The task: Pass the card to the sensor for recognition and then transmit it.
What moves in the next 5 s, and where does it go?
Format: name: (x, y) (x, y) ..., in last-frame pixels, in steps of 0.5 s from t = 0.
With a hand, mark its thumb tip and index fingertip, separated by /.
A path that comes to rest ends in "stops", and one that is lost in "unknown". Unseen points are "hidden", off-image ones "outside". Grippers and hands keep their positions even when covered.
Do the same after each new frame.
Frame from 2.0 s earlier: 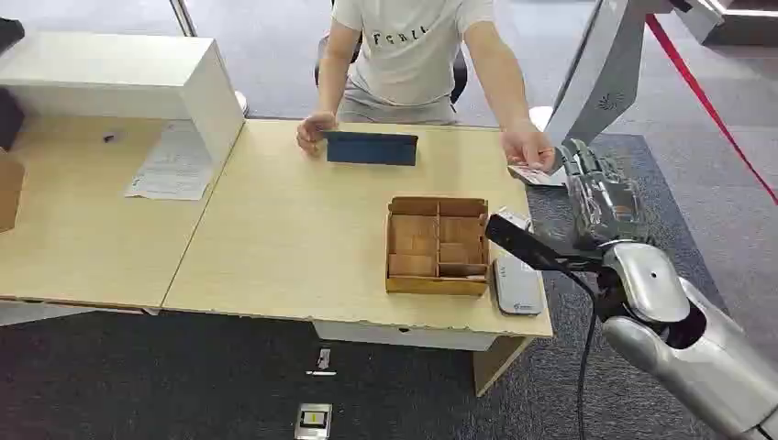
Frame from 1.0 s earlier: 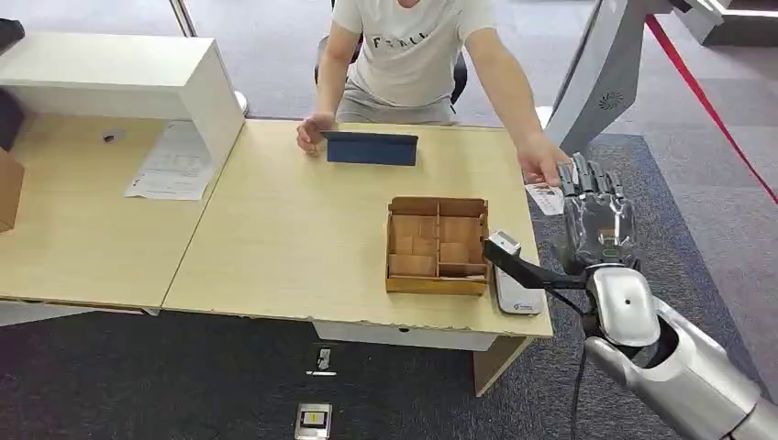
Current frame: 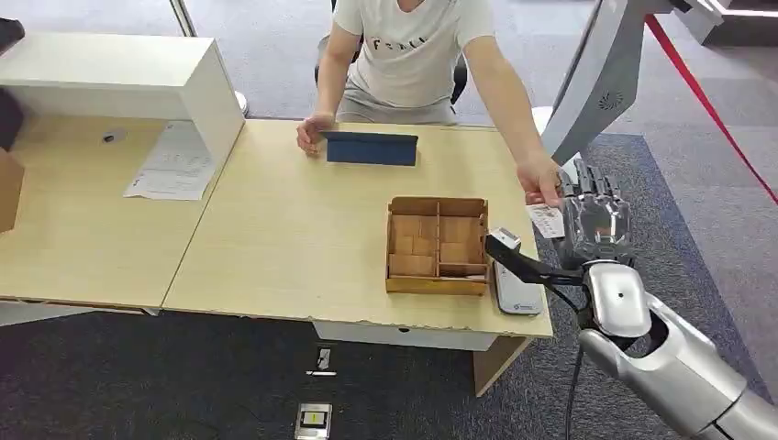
white ID card: (548, 220) (575, 222) hidden hidden hidden hidden hidden hidden hidden (537, 272) (533, 272)
robot hand: (557, 235)/(563, 173) (576, 214)/(583, 198) (571, 216)/(577, 202) (545, 228)/(551, 216) (528, 232)/(534, 220) (511, 236)/(517, 224) (492, 243)/(497, 232) (512, 232)/(518, 221) (542, 264)/(548, 254) (533, 266)/(539, 256) (528, 267)/(534, 257)
human hand on the right: (553, 203)/(560, 199) (561, 198)/(569, 197) (502, 160)/(508, 167) (426, 106)/(429, 117) (409, 107)/(413, 118) (392, 108)/(396, 119) (385, 108)/(389, 119) stops

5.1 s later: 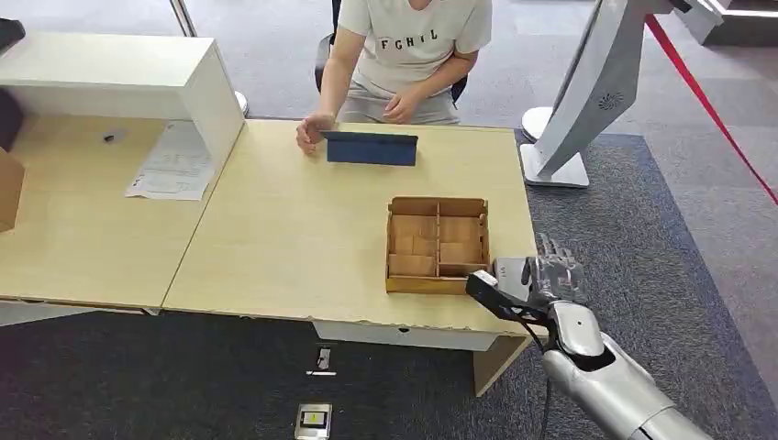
white ID card: (532, 272) (525, 273) (508, 281) (497, 276) hidden hidden hidden hidden hidden (489, 128) (463, 136)
robot hand: (528, 267)/(534, 258) (521, 269)/(528, 259) (503, 275)/(509, 264) (492, 263)/(498, 252) (517, 211)/(523, 198) (527, 184)/(533, 169) (525, 182)/(532, 166) (530, 182)/(538, 166) (527, 184)/(538, 161) (492, 191)/(522, 137) (514, 194)/(549, 126)
human hand on the right: (384, 109)/(389, 120) (384, 109)/(389, 120) (385, 109)/(389, 120) (384, 111)/(388, 120) (385, 111)/(389, 120) (422, 91)/(423, 102) (469, 123)/(479, 137) (502, 174)/(520, 186) (515, 179)/(528, 180) (491, 143)/(503, 146) (462, 132)/(470, 135)

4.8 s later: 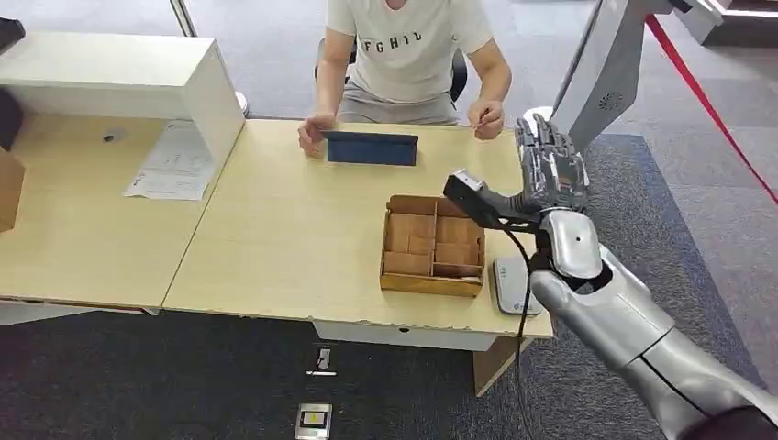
white ID card: (480, 124) (445, 147) (441, 147) (441, 147) (441, 147) (441, 147) (442, 146) (443, 143) hidden hidden hidden
robot hand: (483, 190)/(520, 119) (550, 211)/(580, 141) (565, 263)/(577, 179) (521, 304)/(519, 226) (488, 314)/(489, 239) (468, 308)/(479, 234) (454, 307)/(470, 232) (450, 309)/(468, 238) stops
human hand on the right: (475, 123)/(483, 125) (448, 141)/(457, 145) (445, 141)/(455, 146) (444, 141)/(455, 147) (443, 137)/(454, 147) (442, 135)/(453, 147) (442, 135)/(453, 147) (437, 136)/(450, 145) (436, 136)/(443, 150) stops

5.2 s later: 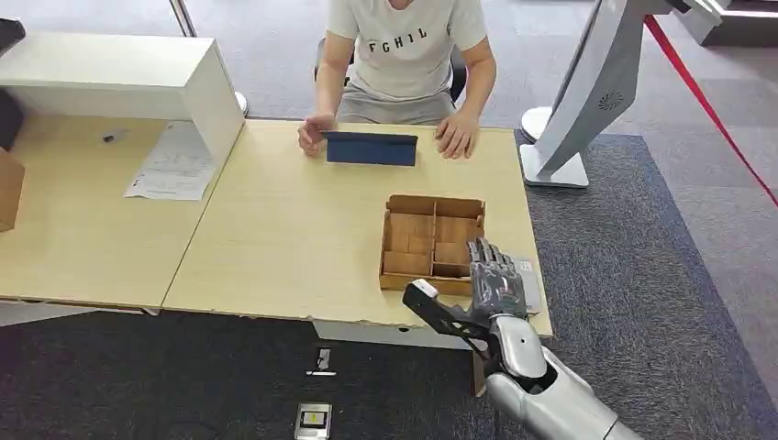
robot hand: (452, 309)/(469, 242) (436, 299)/(451, 231) (433, 299)/(446, 232) (430, 298)/(442, 232) (435, 297)/(447, 232) (441, 299)/(454, 235) (441, 300)/(453, 236) (441, 301)/(453, 237) (445, 292)/(455, 246) (451, 278)/(458, 259) (452, 281)/(458, 263)

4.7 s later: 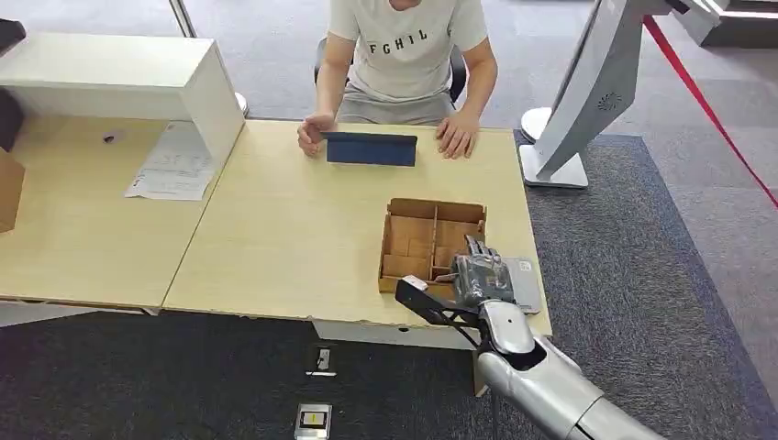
beige card: (456, 278) (456, 282) (456, 283) (459, 260) (462, 237) (463, 218) (473, 204) (492, 196) hidden hidden (457, 141)
robot hand: (451, 278)/(458, 259) (453, 283)/(458, 266) (455, 283)/(459, 266) (457, 256)/(463, 238) (460, 230)/(466, 210) (461, 208)/(466, 188) (471, 194)/(476, 173) (491, 187)/(498, 161) (486, 193)/(501, 150) (520, 190)/(558, 141) (620, 260)/(667, 211)
human hand on the right: (435, 136)/(441, 152) (435, 136)/(441, 152) (435, 137)/(441, 152) (439, 127)/(445, 141) (442, 117)/(449, 130) (446, 136)/(456, 150) (461, 166)/(475, 177) (487, 176)/(501, 177) (494, 162)/(507, 164) (472, 143)/(482, 148) (450, 130)/(460, 138)

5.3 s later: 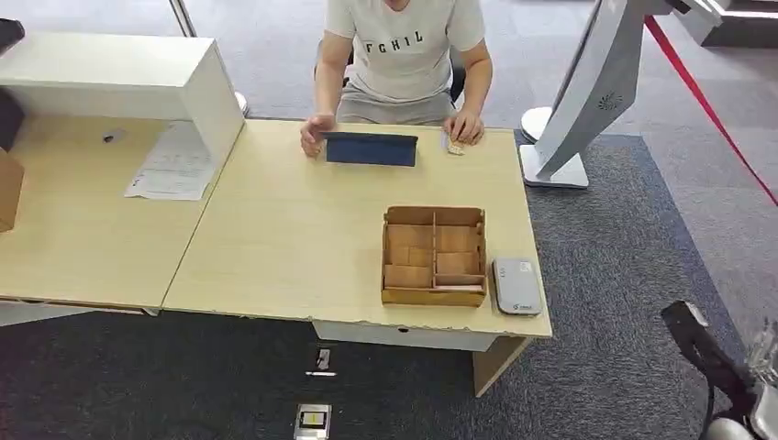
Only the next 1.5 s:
robot's right hand: (770, 337) outside outside outside

